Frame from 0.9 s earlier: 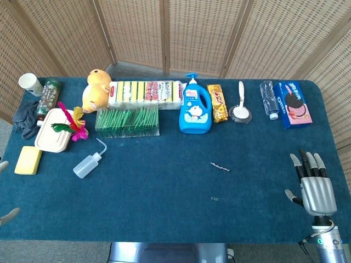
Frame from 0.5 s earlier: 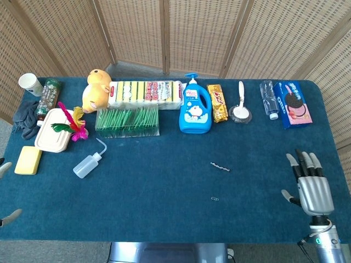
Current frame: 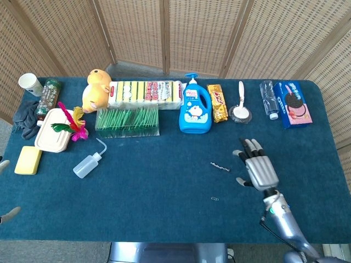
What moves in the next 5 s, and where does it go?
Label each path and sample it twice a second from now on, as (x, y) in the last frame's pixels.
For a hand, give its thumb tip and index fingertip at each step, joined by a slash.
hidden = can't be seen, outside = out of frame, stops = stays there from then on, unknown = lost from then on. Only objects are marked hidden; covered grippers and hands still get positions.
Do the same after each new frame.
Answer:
small twisted metal rod: (220, 167) (220, 167) (220, 167) (220, 167) (220, 167) (220, 167) (220, 167) (220, 167) (216, 169) (208, 172) (203, 175)
left robot hand: (20, 208)/(9, 162) (17, 207)/(4, 160) (15, 206)/(1, 160) (13, 206)/(0, 159) (13, 206)/(0, 159) (12, 206)/(0, 159) (12, 206)/(0, 159) (12, 206)/(0, 159) (13, 206)/(0, 160) (14, 207)/(1, 160) (16, 208)/(3, 161)
right robot hand: (237, 179)/(234, 153) (222, 175)/(221, 158) (213, 172)/(214, 160) (212, 169)/(212, 158) (212, 167)/(212, 159) (212, 167)/(213, 160) (213, 166)/(214, 162) (212, 167)/(213, 163) (209, 168)/(210, 164) (203, 171)/(204, 168) (200, 175)/(201, 172)

